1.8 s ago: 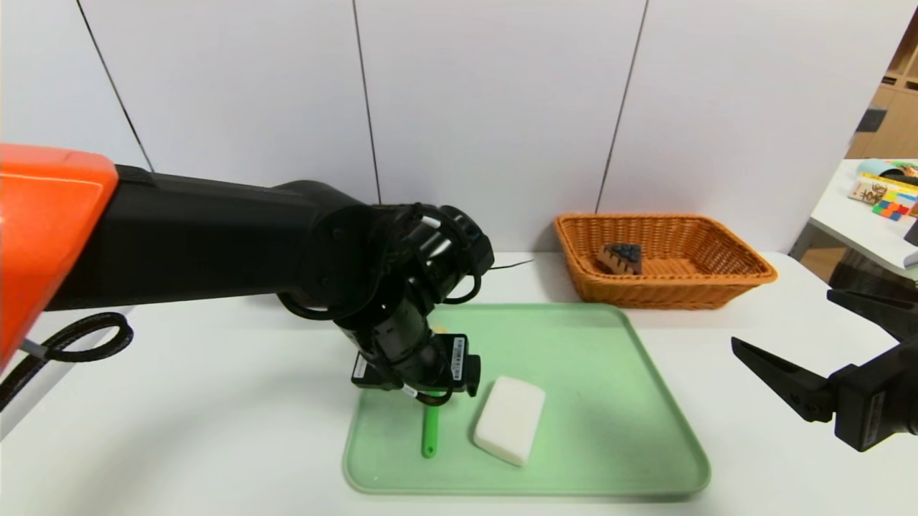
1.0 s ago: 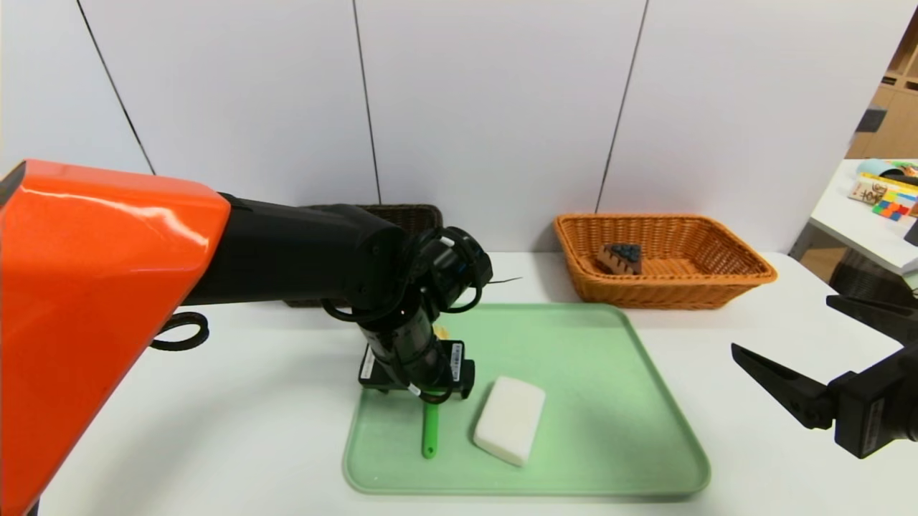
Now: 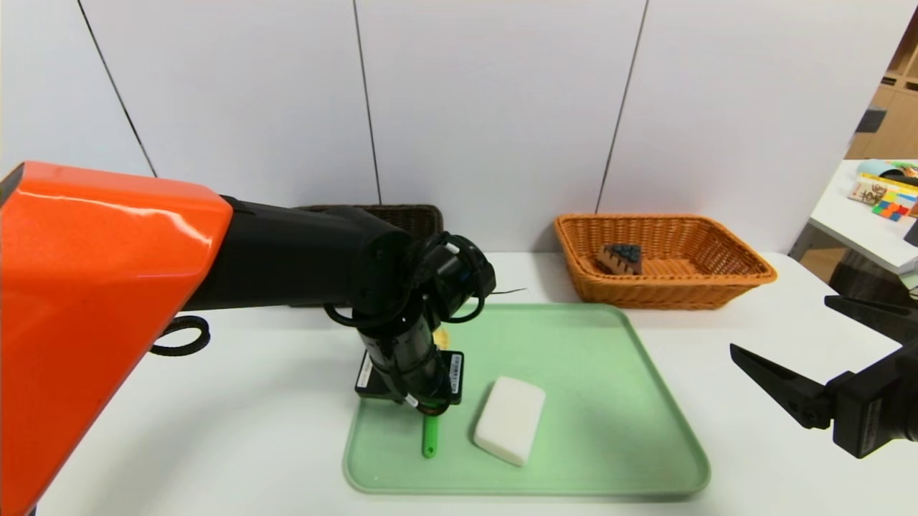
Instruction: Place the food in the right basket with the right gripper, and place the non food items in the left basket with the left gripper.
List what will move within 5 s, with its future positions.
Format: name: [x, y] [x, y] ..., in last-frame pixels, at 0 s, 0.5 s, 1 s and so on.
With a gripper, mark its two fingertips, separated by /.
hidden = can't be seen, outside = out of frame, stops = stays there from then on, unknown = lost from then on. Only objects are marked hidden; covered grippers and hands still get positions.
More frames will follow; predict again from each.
yellow pasta spoon with green handle: [435, 388] [436, 391] [432, 359] [415, 293] [390, 222] [371, 193] [370, 197] [370, 205] [370, 212] [372, 229] [374, 246]
robot's left gripper: [403, 404]/[441, 407] [431, 407]/[435, 408] [428, 386]/[433, 387] [406, 326]/[411, 328] [368, 255]/[371, 257] [348, 216]/[351, 219] [325, 199]/[327, 202] [329, 206]/[330, 209] [345, 220]/[345, 223] [350, 229]/[351, 232] [343, 218]/[349, 248]
robot's right gripper: [737, 353]/[826, 306] [737, 352]/[826, 306] [735, 355]/[824, 307] [733, 360]/[821, 311] [734, 363]/[822, 314] [733, 368]/[820, 319] [733, 373]/[819, 324] [733, 380]/[818, 331] [734, 388]/[818, 338] stops

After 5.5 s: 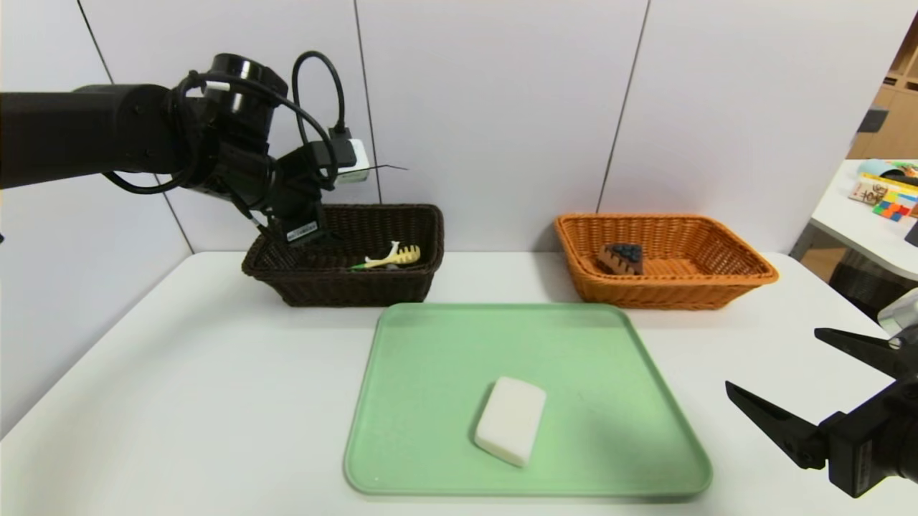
robot's left gripper: [333, 193]/[345, 241] [350, 175]/[395, 221] [334, 223]/[420, 255] [349, 303]/[454, 337] [409, 346]/[513, 391] [442, 382]/[541, 427] [468, 392]/[560, 432] [475, 400]/[561, 438] [479, 391]/[559, 426] [475, 395]/[551, 429] [476, 390]/[551, 423]
robot's right gripper: [732, 390]/[816, 339] [731, 383]/[815, 331] [732, 383]/[816, 331] [733, 387]/[818, 334] [738, 398]/[821, 345] [751, 415]/[835, 360] [755, 417]/[840, 362] [758, 418]/[843, 362] [764, 428]/[849, 370] [769, 435]/[855, 376] [771, 440]/[856, 381]

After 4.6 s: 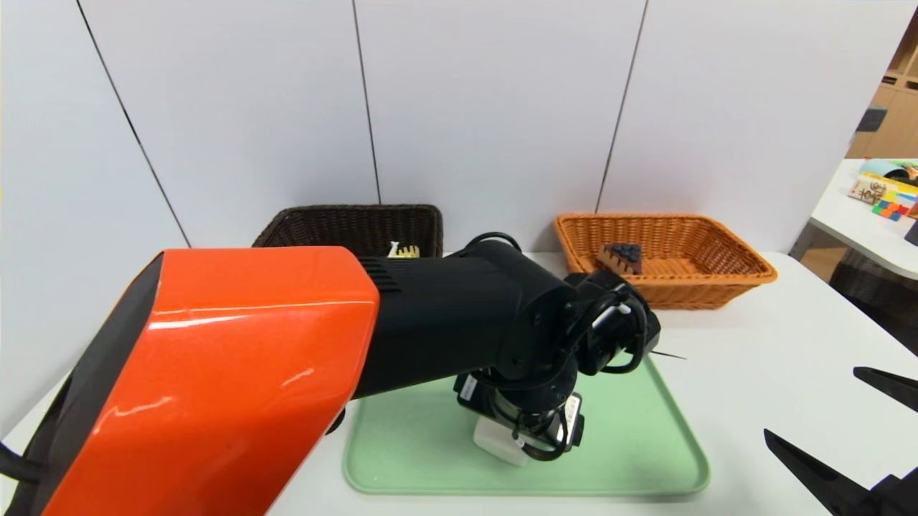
white soap bar: [509, 420] [509, 420] [509, 420] [509, 420] [508, 419] [508, 422] [514, 433] [509, 409] [483, 353] [446, 303] [419, 265]
robot's left gripper: [476, 394]/[553, 427] [476, 390]/[550, 422] [469, 393]/[542, 424] [465, 396]/[539, 428] [473, 402]/[531, 428] [485, 409]/[527, 429] [495, 412]/[539, 434] [497, 392]/[543, 419] [476, 338]/[518, 370] [443, 289]/[478, 326] [410, 243]/[439, 280]
robot's right gripper: [770, 436]/[855, 378] [770, 442]/[854, 382] [769, 443]/[853, 382] [770, 441]/[854, 380] [771, 443]/[855, 381] [771, 443]/[855, 381] [771, 444]/[855, 383] [771, 445]/[854, 383] [771, 446]/[854, 383] [772, 449]/[855, 385] [777, 454]/[860, 389]

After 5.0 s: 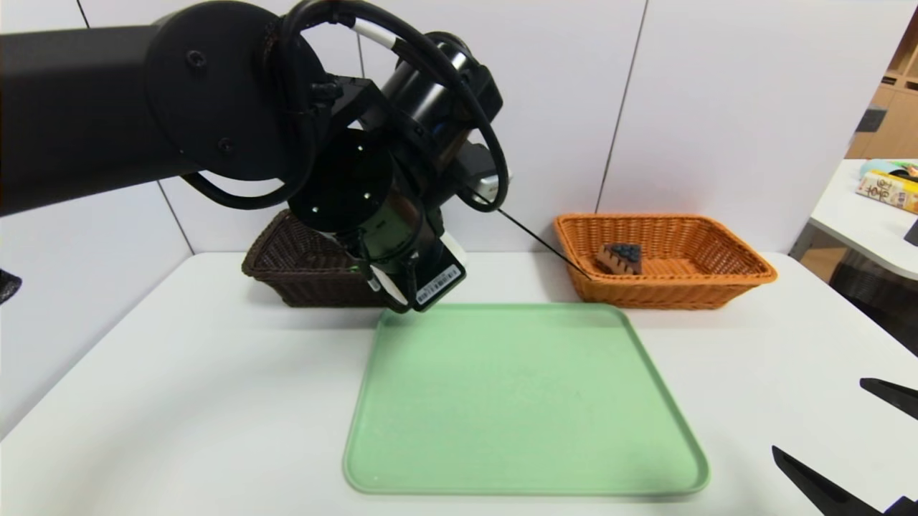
white soap bar: [419, 265] [397, 234] [384, 219] [376, 223] [368, 237] [361, 251] [352, 255] [344, 257] stops
robot's left gripper: [410, 243]/[439, 280] [387, 214]/[415, 244] [374, 204]/[402, 228] [367, 207]/[394, 227] [356, 220]/[382, 238] [350, 225]/[380, 245] [343, 217]/[385, 242] [319, 190]/[374, 219] [275, 206]/[343, 246] [190, 286]/[273, 331] [97, 370]/[191, 414]
robot's right gripper: [777, 454]/[860, 389] [779, 455]/[863, 390] [778, 460]/[861, 395] [776, 461]/[859, 396] [773, 462]/[854, 397] [770, 463]/[850, 397] [769, 462]/[849, 396] [769, 457]/[851, 391] [768, 444]/[851, 378] [773, 426]/[860, 366] [791, 413]/[886, 362]

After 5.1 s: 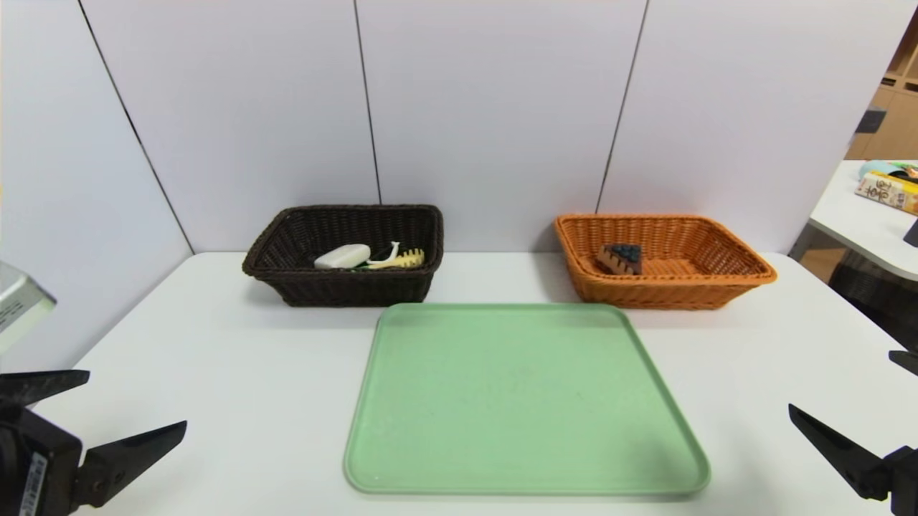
robot's left gripper: [83, 381]/[178, 424] outside/[100, 475] outside/[46, 494] outside outside outside outside outside outside outside outside
robot's right gripper: [795, 411]/[892, 362] [837, 395]/outside [889, 400]/outside [901, 418]/outside [913, 432]/outside outside outside outside outside outside outside

